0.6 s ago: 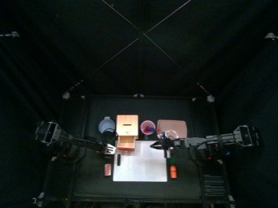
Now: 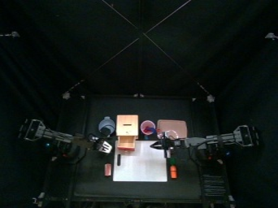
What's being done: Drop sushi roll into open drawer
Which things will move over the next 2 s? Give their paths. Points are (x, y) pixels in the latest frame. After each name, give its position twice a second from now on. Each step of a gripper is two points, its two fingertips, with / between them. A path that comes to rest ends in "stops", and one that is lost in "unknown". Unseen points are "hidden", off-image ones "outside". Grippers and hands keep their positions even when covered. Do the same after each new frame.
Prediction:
metal slotted tongs: (101, 145) (103, 139) (114, 137) (121, 139) (123, 140)
sushi roll: (106, 148) (107, 145) (115, 145) (122, 148) (123, 149)
left gripper: (98, 147)/(101, 142) (100, 140)/(104, 137) (110, 138)/(115, 137) (118, 139)/(123, 139) (120, 140)/(126, 140)

